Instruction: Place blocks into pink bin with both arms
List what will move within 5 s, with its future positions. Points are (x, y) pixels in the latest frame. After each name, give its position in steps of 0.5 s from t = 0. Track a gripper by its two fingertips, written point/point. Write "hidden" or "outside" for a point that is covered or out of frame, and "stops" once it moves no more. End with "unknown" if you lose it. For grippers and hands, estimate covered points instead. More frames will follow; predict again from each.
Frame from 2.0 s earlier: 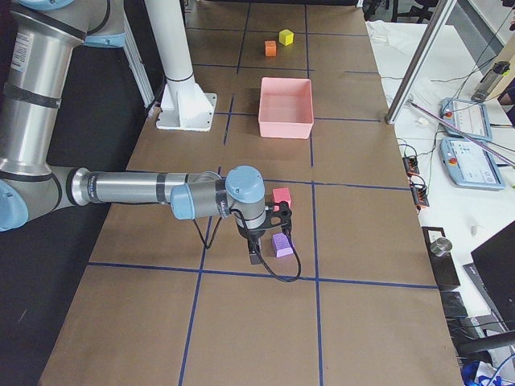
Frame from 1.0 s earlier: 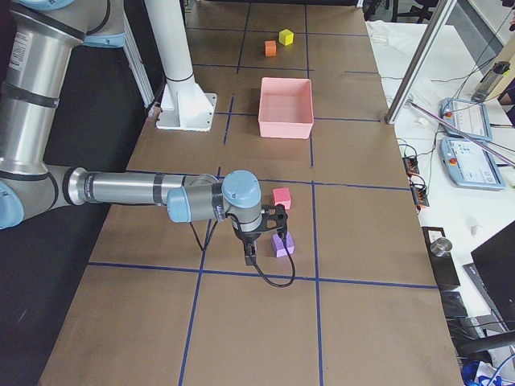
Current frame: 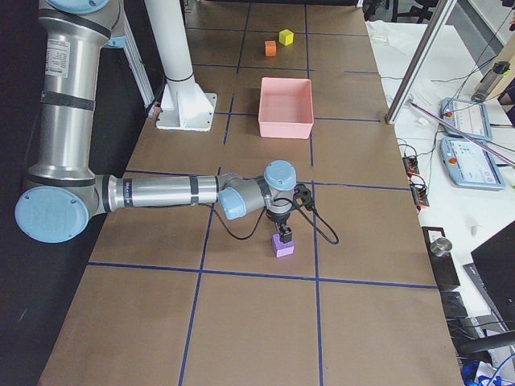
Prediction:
purple block: (282, 244) (282, 244) (282, 244) (282, 244) (285, 226) (289, 207) (286, 166) (280, 112) (276, 109) (274, 115) (274, 118)
robot's left gripper: outside outside outside outside outside outside outside outside outside outside/(278, 2) (282, 17)/(281, 22)
robot's right gripper: (269, 218)/(279, 240) (273, 228)/(283, 249) (274, 232)/(281, 254) (275, 232)/(283, 253) (276, 235)/(284, 256) (283, 224)/(287, 238) (283, 159)/(286, 171) (277, 110)/(277, 120) (276, 105)/(274, 114) (272, 107)/(270, 120) (271, 95)/(267, 111)

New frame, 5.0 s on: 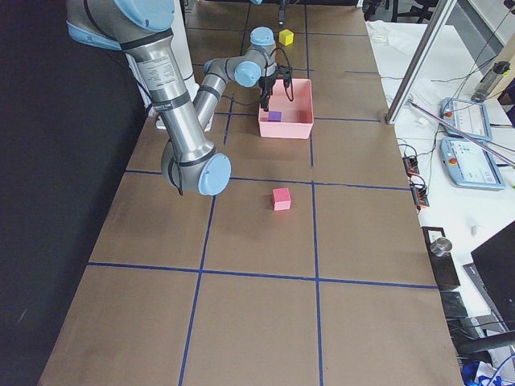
orange block: hidden hidden (270, 48) (273, 51) (276, 55) (280, 59) (280, 74) (280, 95) (280, 104) stops
robot's left gripper: (282, 19)/(281, 24) (278, 33)/(279, 39) (272, 40)/(275, 46) (269, 45)/(271, 51) (273, 49)/(274, 52) (281, 56)/(284, 56) (276, 80)/(280, 81) (275, 93)/(279, 96) (274, 92)/(278, 96) stops
robot's right gripper: (270, 95)/(267, 110) (267, 102)/(264, 118) (267, 104)/(263, 120) (267, 105)/(263, 122) (270, 121)/(267, 137) (276, 141)/(276, 157) (282, 153)/(283, 169) (287, 165)/(289, 181) (284, 179)/(288, 195) (283, 189)/(288, 206) (281, 194)/(285, 210)

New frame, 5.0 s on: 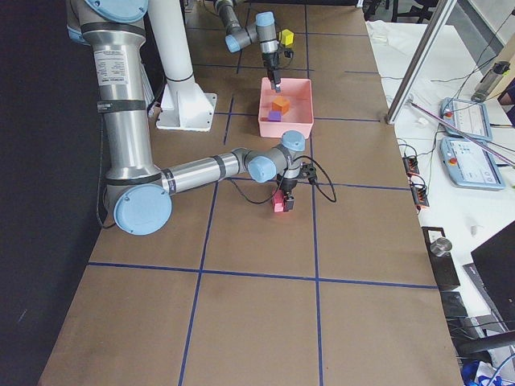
pink-red block: (281, 201) (279, 188) (278, 143) (283, 116) (290, 108) (296, 105) (296, 111) (297, 117) stops
robot's left gripper: (274, 89)/(278, 92) (273, 77)/(277, 77) (272, 68)/(276, 65) (270, 63)/(274, 60) (266, 55)/(270, 52) (266, 53)/(270, 51) (272, 43)/(273, 46) (290, 23)/(285, 30) (300, 15)/(292, 22) (297, 20)/(289, 26) (293, 27)/(285, 32)
robot's right gripper: (281, 194)/(285, 210) (279, 194)/(282, 205) (281, 146)/(282, 158) (283, 102)/(280, 113) (297, 98)/(293, 108) (296, 97)/(291, 111) (292, 101)/(286, 117) (281, 124)/(276, 142) (275, 142)/(272, 162) stops

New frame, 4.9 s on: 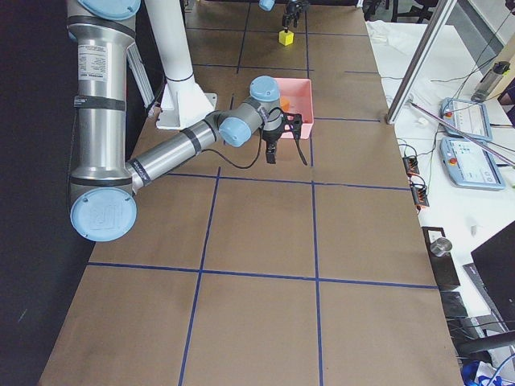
yellow block: (286, 37) (286, 37) (286, 37) (287, 38) (285, 49) (280, 66) (276, 78) hidden hidden (275, 94) (275, 94)
robot's left gripper: (294, 25)/(286, 30) (292, 31)/(283, 36) (290, 34)/(281, 39) (289, 37)/(283, 40) (290, 45)/(287, 46) (282, 68)/(283, 69) (274, 81)/(275, 82) (272, 75)/(274, 76) (280, 54)/(282, 54) (287, 30)/(285, 34) (291, 4)/(287, 10)
robot's right gripper: (275, 142)/(273, 162) (275, 141)/(273, 161) (275, 141)/(273, 161) (275, 141)/(273, 162) (275, 143)/(274, 163) (276, 143)/(275, 164) (277, 145)/(275, 165) (279, 147)/(277, 167) (281, 162)/(278, 183) (279, 185)/(279, 208) (272, 216)/(275, 242)

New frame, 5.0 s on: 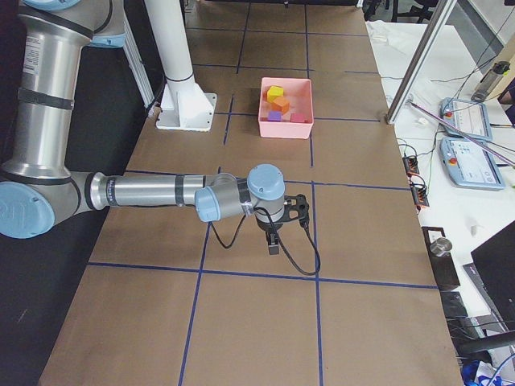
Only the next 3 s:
robot's left gripper: (291, 2)/(287, 9) outside outside stops
robot's right gripper: (272, 218)/(275, 244) (269, 230)/(271, 257) (266, 233)/(267, 260) stops

